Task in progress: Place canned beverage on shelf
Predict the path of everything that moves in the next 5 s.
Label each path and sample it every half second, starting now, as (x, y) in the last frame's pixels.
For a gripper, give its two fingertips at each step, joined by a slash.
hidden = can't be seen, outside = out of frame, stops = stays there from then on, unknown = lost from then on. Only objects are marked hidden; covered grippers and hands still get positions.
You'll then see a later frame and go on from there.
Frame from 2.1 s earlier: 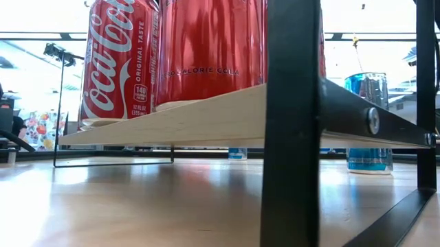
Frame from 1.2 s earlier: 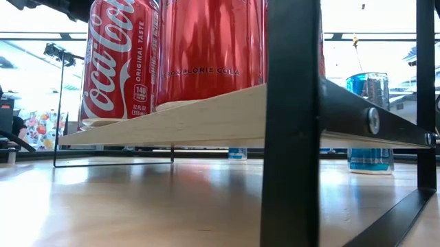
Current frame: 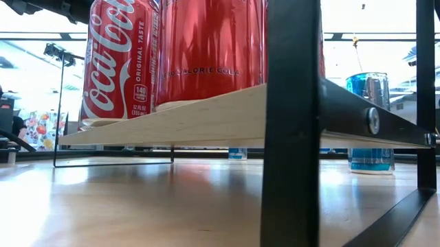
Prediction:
robot's left gripper: (163, 38)/(167, 24) (163, 39)/(167, 26) (162, 41)/(167, 24) (153, 41)/(155, 26) (131, 24)/(130, 1) stops
robot's right gripper: outside/(166, 2) outside/(167, 5) outside/(171, 8) outside/(172, 14) (151, 2)/(165, 20) (144, 26)/(160, 40) (145, 45)/(163, 57) (146, 49)/(163, 61) (148, 52)/(166, 65) (143, 61)/(162, 73) (141, 61)/(161, 75)

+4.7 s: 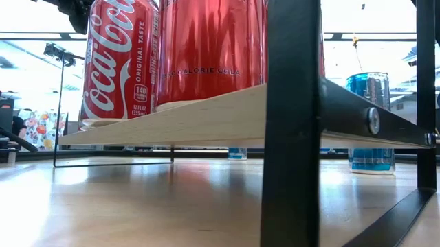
robot's left gripper: (128, 26)/(128, 3) (128, 26)/(128, 3) (128, 26)/(128, 3) (129, 26)/(128, 2) (130, 23)/outside outside outside outside outside (73, 57)/outside (102, 64)/outside
robot's right gripper: (142, 61)/(161, 74) (141, 61)/(161, 75) (145, 43)/(166, 57) (164, 7)/(183, 24) outside outside outside outside/(327, 19) outside/(327, 17) outside/(320, 21) outside/(323, 15)

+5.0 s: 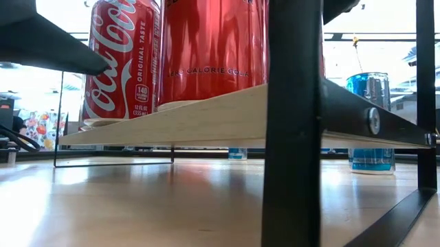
red Coca-Cola Zero can: (283, 43) (283, 43) (283, 43) (282, 43) (278, 45) (270, 47) (261, 50) stops
robot's left gripper: (102, 64)/outside (120, 60)/outside (119, 60)/outside (128, 63)/outside (128, 63)/outside (127, 63)/outside (90, 22)/outside outside outside outside outside
robot's right gripper: outside/(323, 15) outside/(325, 39) (345, 11)/(321, 61) (332, 28)/(314, 80) (301, 17)/(293, 74) (281, 18)/(280, 71) outside/(302, 43) outside/(321, 20) outside/(327, 26) outside/(325, 23) outside

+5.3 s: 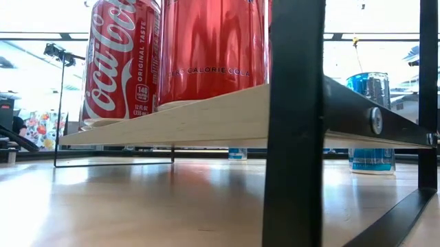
red Coca-Cola Zero can: (214, 36) (214, 36) (214, 36) (211, 36) (194, 39) (181, 41) (176, 43) stops

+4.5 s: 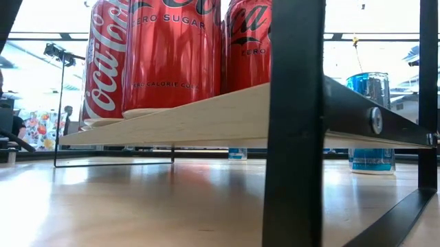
red Coca-Cola Zero can: (173, 44) (173, 44) (173, 44) (173, 44) (173, 44) (173, 44) (173, 44) (173, 44) (169, 44) (166, 45) (164, 45)
red Coca-Cola Zero can: (261, 50) (258, 50) (254, 50) (248, 51) (237, 54) stops
robot's left gripper: outside outside (314, 6)/outside (302, 31)/(280, 4) (291, 39)/(269, 16) (292, 24)/(272, 0) outside outside outside outside outside

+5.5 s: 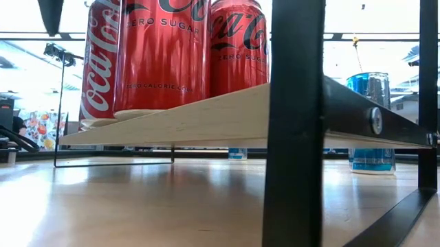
red Coca-Cola Original can: (118, 59) (124, 61) (129, 62) stops
red Coca-Cola Zero can: (164, 45) (164, 45) (164, 45) (164, 45) (164, 45) (164, 45) (164, 45) (170, 48) (175, 49) stops
robot's left gripper: (60, 35)/outside (94, 58)/(25, 59) (79, 44)/(2, 35) outside outside outside outside (139, 7)/outside outside outside outside
robot's right gripper: outside outside outside outside outside outside outside outside outside outside/(313, 13) (333, 43)/(347, 54)

